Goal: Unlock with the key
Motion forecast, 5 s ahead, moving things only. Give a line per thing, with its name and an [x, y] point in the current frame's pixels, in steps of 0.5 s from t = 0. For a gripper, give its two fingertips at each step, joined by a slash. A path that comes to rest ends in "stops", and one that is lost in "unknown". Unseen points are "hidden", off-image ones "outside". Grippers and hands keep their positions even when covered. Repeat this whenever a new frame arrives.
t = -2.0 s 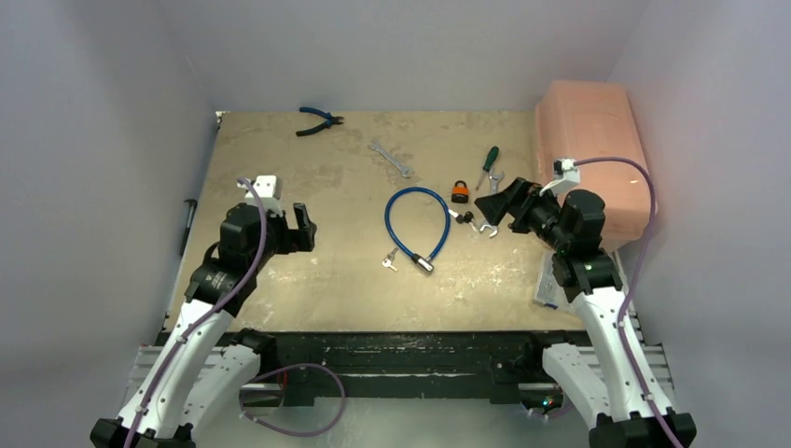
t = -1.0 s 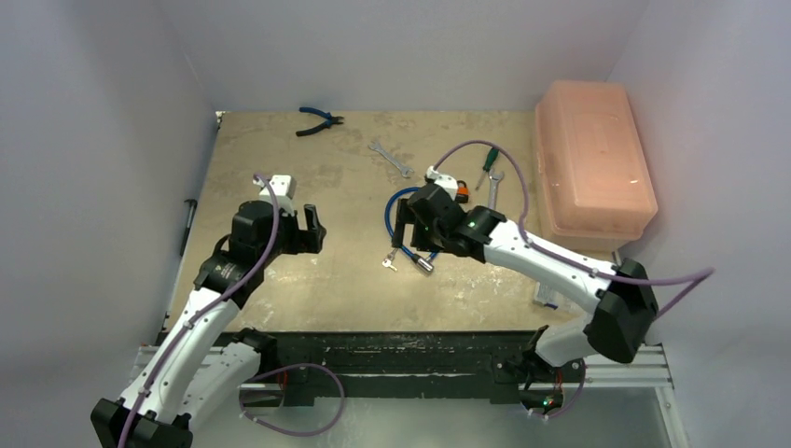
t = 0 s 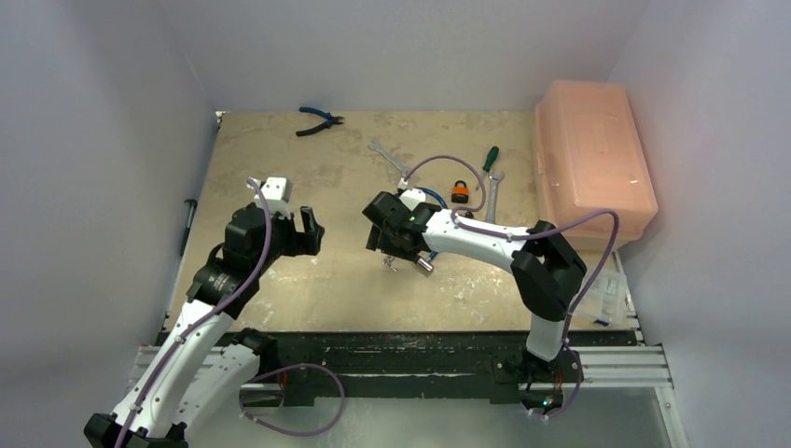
silver keys on a ring: [391, 260] [391, 260] [391, 260] [391, 260] [390, 257] hidden hidden hidden hidden [390, 243] [391, 237]
robot's left gripper: [289, 224]/[322, 228] [289, 224]/[322, 228] [289, 224]/[322, 228] [289, 224]/[322, 228] [288, 224]/[321, 228] [288, 224]/[321, 227] [288, 224]/[321, 227] [288, 224]/[320, 227] [299, 228]/[328, 228] [337, 225]/[356, 218] [372, 235]/[388, 229]
robot's right gripper: [375, 247]/[399, 253] [378, 253]/[397, 258] [380, 250]/[397, 255] [382, 251]/[397, 255] [388, 252]/[393, 253] [388, 248]/[389, 248] [392, 248]/[393, 248] [383, 251]/[384, 251] [381, 241]/[381, 241] [386, 240]/[387, 240] [392, 239]/[392, 238]

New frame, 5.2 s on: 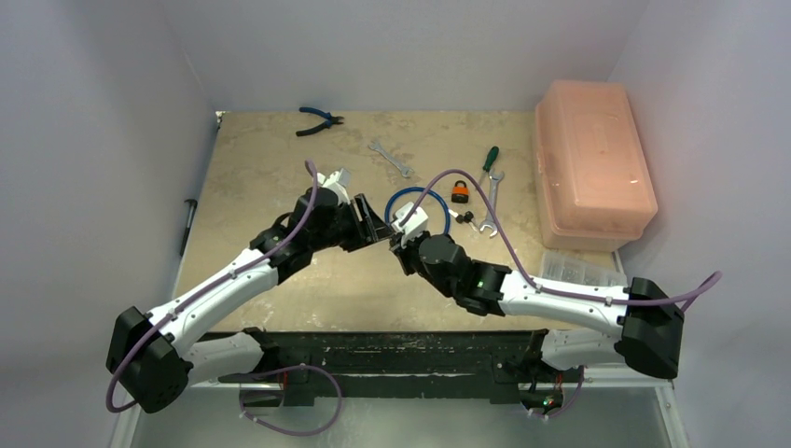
robot's left gripper: [379, 236]/[394, 231] [382, 226]/[392, 221] [386, 230]/[395, 225] [392, 231]/[394, 230] [391, 225]/[392, 225] [385, 213]/[387, 214] [391, 208]/[393, 209] stops
robot's right gripper: [391, 241]/[392, 240] [392, 241]/[392, 241] [393, 240]/[394, 240] [393, 242]/[394, 241] [385, 250]/[406, 235] [404, 230]/[428, 212] [402, 241]/[414, 219] [395, 238]/[405, 221] [391, 232]/[399, 219] [390, 229]/[395, 221] [391, 226]/[394, 221]

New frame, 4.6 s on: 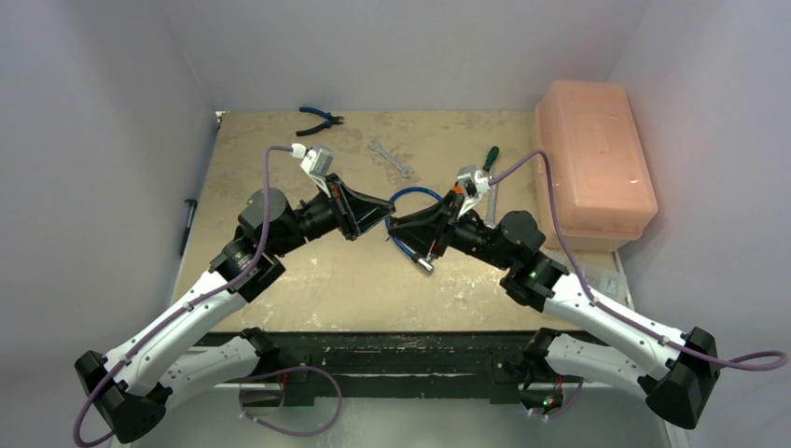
silver keys on a ring: [392, 226] [392, 226] [392, 225] [391, 226] [405, 230] [430, 240] [448, 249] [455, 268] [457, 283] stops
robot's left gripper: [393, 204]/[394, 205] [393, 203]/[394, 204] [393, 203]/[395, 204] [393, 202]/[394, 203] [369, 201]/[395, 210] [347, 216]/[379, 214] [365, 246]/[390, 235] [392, 264]/[414, 253] [402, 263]/[419, 252] [411, 255]/[424, 247] [408, 263]/[422, 256]
robot's right gripper: [390, 228]/[395, 221] [391, 226]/[393, 221] [389, 225]/[392, 218] [391, 222]/[391, 222] [405, 227]/[405, 226] [432, 235]/[432, 235] [452, 243]/[452, 243] [455, 261]/[455, 261] [457, 277]/[458, 277] stops

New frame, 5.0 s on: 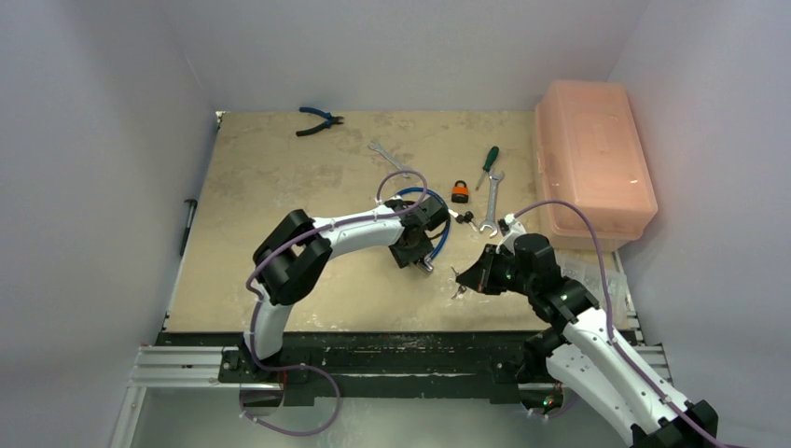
silver keys on a ring: [459, 283] [459, 283] [459, 283] [449, 289] [434, 292] [418, 293] [404, 293] [400, 292] [396, 290] stops
blue cable lock: [419, 228] [432, 229] [403, 233] [384, 231] stops
robot's left gripper: [408, 263]/[422, 256] [415, 259]/[419, 256] [387, 263]/[393, 259] [368, 261]/[373, 257] [372, 261]/[376, 256] stops
robot's right gripper: [459, 278]/[459, 278] [459, 277]/[459, 277] [459, 277]/[459, 277] [452, 281]/[452, 281] [426, 293]/[426, 293] [411, 289]/[411, 289] [403, 287]/[403, 287] [399, 284]/[399, 285] stops

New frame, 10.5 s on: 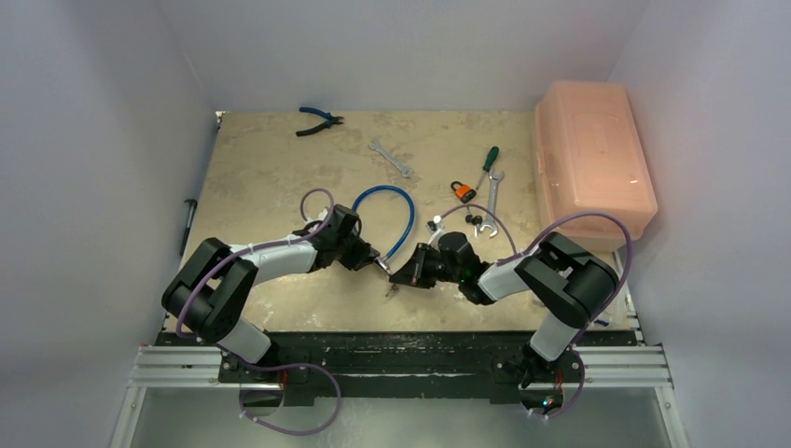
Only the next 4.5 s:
silver keys on a ring: [392, 285] [391, 283] [390, 283] [390, 281] [391, 278] [391, 278] [390, 278] [388, 278] [382, 270] [373, 249]
blue cable lock: [382, 226] [382, 225] [381, 225] [380, 225] [379, 224] [379, 224] [378, 223] [375, 224] [370, 214] [368, 184]
robot's left gripper: [373, 260]/[377, 255] [373, 260]/[377, 255] [372, 259]/[376, 254] [372, 259]/[376, 254] [373, 260]/[377, 255] [374, 261]/[378, 255] [373, 260]/[377, 255] [370, 263]/[373, 258] [364, 250]/[367, 245] [358, 225]/[360, 221]
robot's right gripper: [391, 277]/[391, 277] [391, 276]/[391, 276] [389, 275]/[389, 275] [391, 273]/[391, 273] [391, 270]/[391, 270] [391, 271]/[391, 271] [389, 270]/[389, 270] [386, 271]/[386, 271] [381, 261]/[381, 261] [372, 241]/[372, 241]

